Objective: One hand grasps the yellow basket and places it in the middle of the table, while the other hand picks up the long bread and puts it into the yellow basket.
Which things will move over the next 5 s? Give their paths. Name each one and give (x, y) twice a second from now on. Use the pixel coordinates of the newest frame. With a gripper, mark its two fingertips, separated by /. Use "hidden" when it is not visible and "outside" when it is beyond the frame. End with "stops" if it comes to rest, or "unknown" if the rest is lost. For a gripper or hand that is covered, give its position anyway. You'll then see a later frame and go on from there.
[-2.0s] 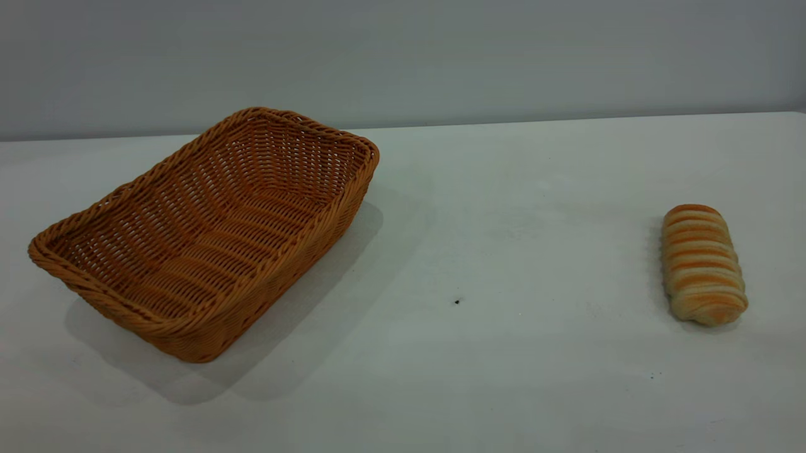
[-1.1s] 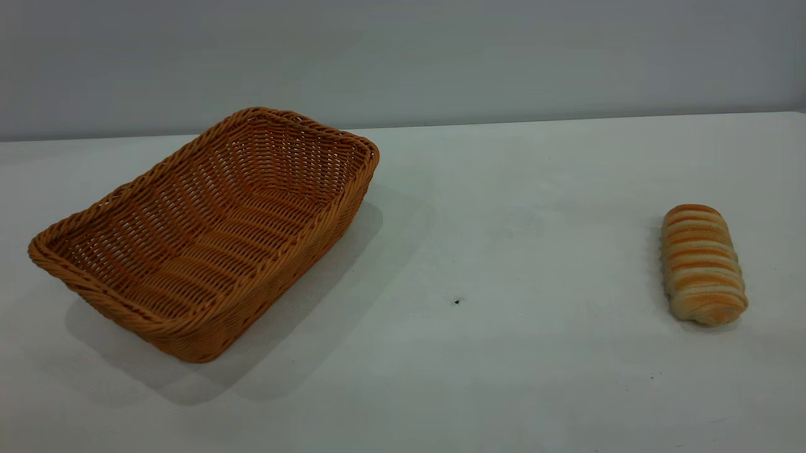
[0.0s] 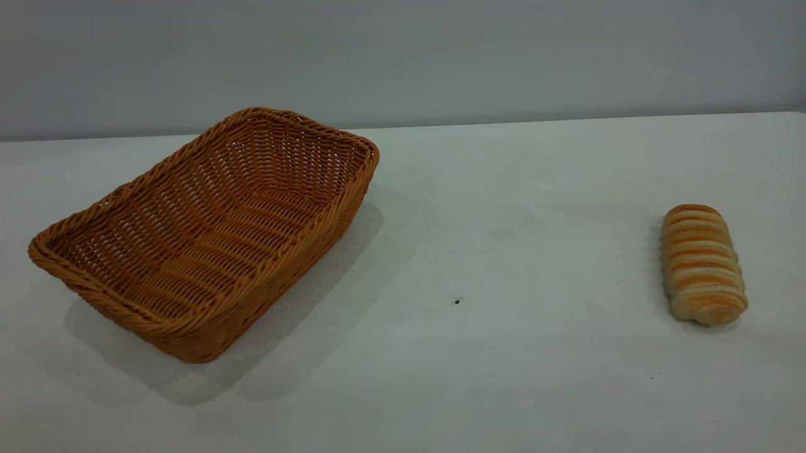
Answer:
yellow-brown wicker basket: (205, 234) (205, 234) (205, 234) (205, 234) (205, 234) (205, 234) (205, 234) (205, 234) (205, 234) (215, 230) (257, 253)
robot's left gripper: outside outside outside outside outside outside outside/(48, 235) (13, 290)/(72, 264) (57, 305)/(109, 281) (97, 305)/(132, 288) (106, 289)/(120, 284)

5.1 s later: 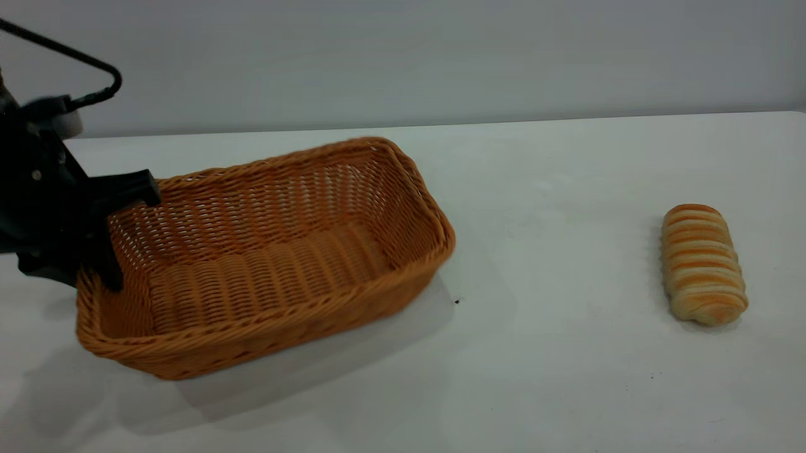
yellow-brown wicker basket: (264, 258) (297, 259) (347, 274) (356, 279) stops
robot's left gripper: (102, 284)/(117, 280) (148, 239)/(161, 237) (206, 265)/(218, 262) (203, 274)/(238, 264) (200, 250)/(254, 231) (170, 191)/(221, 179) (164, 187)/(214, 175) (168, 184)/(218, 171) (168, 183)/(218, 170) (168, 185)/(218, 172) (185, 186)/(234, 175)
robot's right gripper: outside outside outside outside outside outside outside (705, 187)/(768, 177) (674, 216)/(733, 216) (650, 215)/(704, 216) (654, 222)/(708, 220)

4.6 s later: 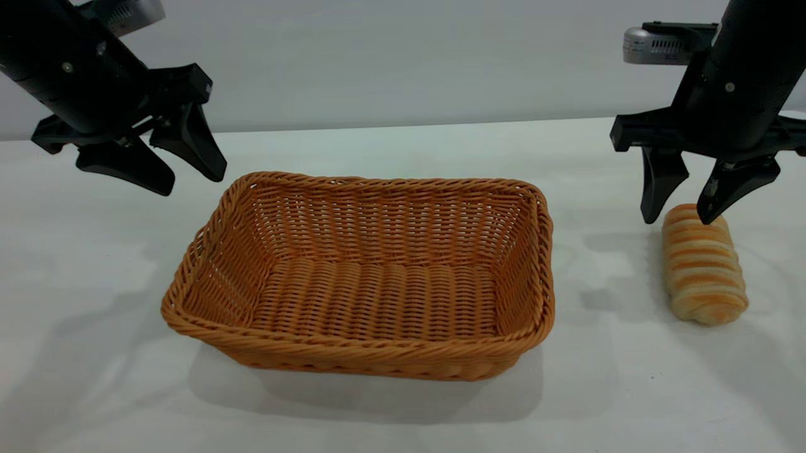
long striped bread: (704, 264) (704, 264) (704, 264) (704, 264) (704, 264) (704, 264) (704, 264) (704, 264) (704, 265) (708, 263) (717, 247)
robot's left gripper: (171, 185)/(221, 172) (184, 185)/(234, 175) (184, 185)/(234, 175) (184, 186)/(234, 176) (184, 186)/(234, 176) (184, 188)/(234, 178) (184, 192)/(234, 181) (184, 194)/(233, 184) stops
robot's right gripper: (647, 212)/(701, 213) (657, 222)/(711, 219) (647, 228)/(718, 223) (638, 247)/(708, 242) (643, 278)/(712, 270) (666, 257)/(732, 241) (667, 247)/(731, 232) (671, 245)/(736, 234) (671, 270)/(733, 259) (695, 272)/(713, 269) (722, 245)/(729, 243)

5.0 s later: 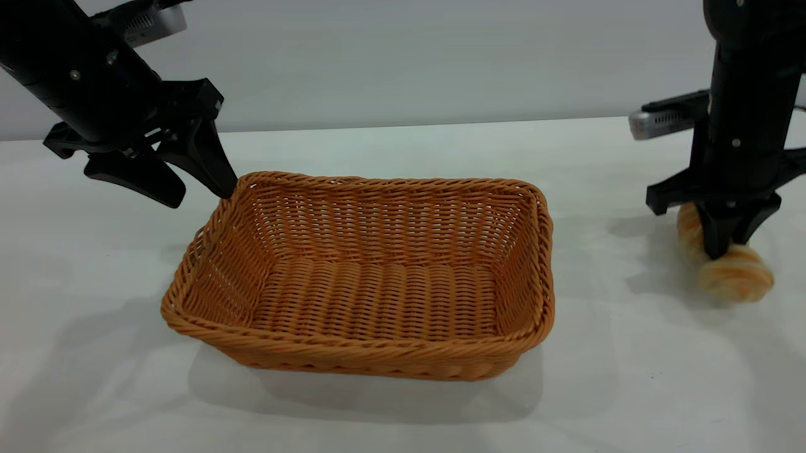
long striped bread: (723, 252) (646, 197) (561, 171) (455, 232) (416, 301) stops
robot's left gripper: (181, 198)/(230, 189) (181, 193)/(230, 184) (178, 189)/(227, 182) (172, 163)/(222, 155) (165, 133)/(216, 125) (161, 129)/(211, 124) (79, 3)/(134, 2) outside outside outside outside
robot's right gripper: (720, 249)/(727, 247) (699, 164)/(706, 162) (534, 164)/(540, 161) (452, 226)/(457, 223) (399, 259)/(425, 248) (402, 279)/(442, 260) (440, 147)/(476, 129) (513, 6)/outside outside outside outside

